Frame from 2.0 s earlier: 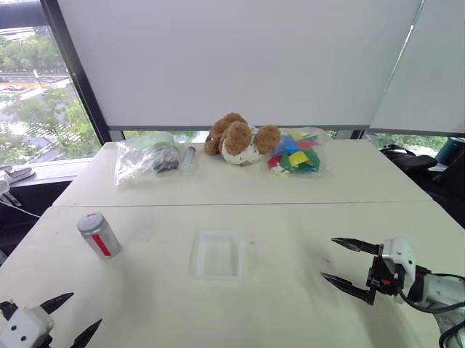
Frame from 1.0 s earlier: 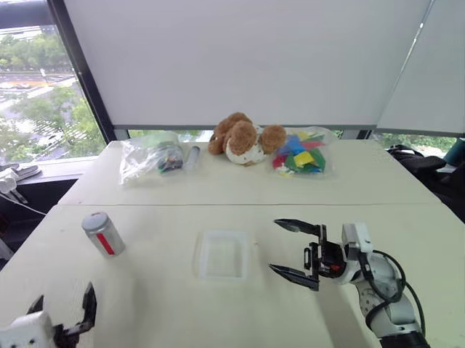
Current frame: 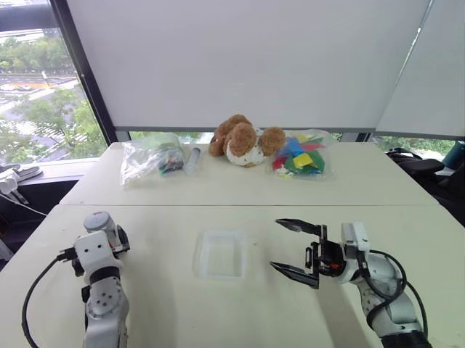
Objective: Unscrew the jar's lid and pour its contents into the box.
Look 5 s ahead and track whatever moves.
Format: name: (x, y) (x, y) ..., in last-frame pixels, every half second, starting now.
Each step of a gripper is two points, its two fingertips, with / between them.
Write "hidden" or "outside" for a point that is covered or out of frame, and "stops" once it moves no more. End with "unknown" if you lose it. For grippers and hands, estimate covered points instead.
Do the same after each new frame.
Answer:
silver metal jar: (105, 236) (110, 230) (135, 221) (173, 230) (211, 239) (210, 239) (210, 238) (211, 236) (214, 231) (214, 233) (214, 238)
round silver lid with red mark: (97, 220) (100, 216) (124, 205) (166, 211) (209, 217) (209, 216) (208, 216) (209, 214) (213, 210) (213, 212) (212, 216)
left gripper: (92, 229)/(118, 225) (97, 221)/(124, 216) (130, 210)/(153, 212) (174, 217)/(192, 228) (218, 224)/(230, 244) (218, 224)/(230, 245) (217, 223)/(230, 245) (218, 221)/(231, 243) (221, 217)/(235, 239) (221, 219)/(235, 240) (220, 223)/(234, 244)
right gripper: (275, 220)/(270, 262) (276, 216)/(269, 256) (261, 205)/(252, 240) (230, 202)/(221, 236) (200, 199)/(190, 231) (204, 199)/(202, 228) (211, 194)/(212, 227) (210, 190)/(209, 228) (198, 189)/(193, 224) (210, 191)/(207, 223) (215, 188)/(212, 219)

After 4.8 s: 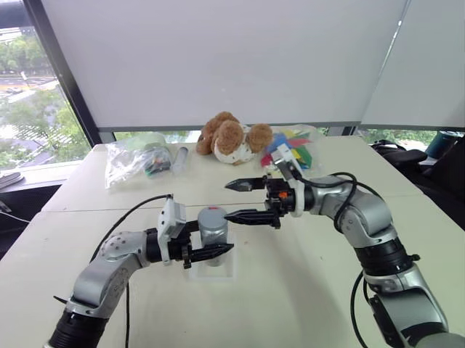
silver metal jar: (214, 238) (214, 237) (215, 236) (214, 236) (216, 236) (216, 236) (215, 236) (215, 236) (214, 236) (212, 237) (202, 232)
round silver lid with red mark: (212, 217) (213, 215) (213, 215) (214, 215) (214, 215) (214, 215) (214, 213) (214, 213) (231, 199) (252, 181) (300, 207)
left gripper: (220, 223)/(234, 245) (221, 223)/(235, 244) (221, 221)/(235, 242) (222, 221)/(235, 242) (222, 221)/(236, 243) (222, 221)/(236, 242) (222, 221)/(236, 241) (222, 220)/(236, 241) (221, 221)/(235, 242) (219, 223)/(233, 244) (209, 218)/(222, 237)
right gripper: (225, 186)/(223, 217) (200, 191)/(196, 223) (200, 192)/(197, 225) (217, 190)/(217, 222) (206, 195)/(206, 227) (200, 194)/(197, 226) (208, 197)/(207, 228) (207, 198)/(207, 230) (221, 187)/(222, 212) (241, 173)/(243, 188) (293, 198)/(287, 210)

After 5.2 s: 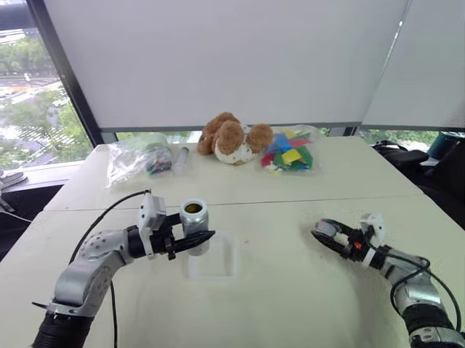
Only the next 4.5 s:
silver metal jar: (195, 228) (185, 220) (177, 211) (195, 207) (203, 212) (201, 206) (145, 216) (62, 253) stops
round silver lid with red mark: (326, 230) (317, 244) (317, 244) (317, 244) (317, 244) (317, 244) hidden hidden hidden (317, 244)
left gripper: (203, 214)/(215, 232) (192, 207)/(203, 223) (182, 198)/(194, 219) (200, 204)/(211, 198) (209, 211)/(220, 210) (207, 207)/(218, 200) (138, 208)/(161, 213) (51, 243)/(78, 239) (44, 252)/(86, 250) (44, 270)/(80, 272)
right gripper: (322, 220)/(311, 231) (333, 215)/(321, 237) (278, 230)/(277, 268) (279, 231)/(276, 266) (274, 229)/(269, 262) (272, 230)/(267, 264) (270, 217)/(264, 252) (262, 210)/(256, 248) (267, 212)/(261, 249) (283, 221)/(278, 259)

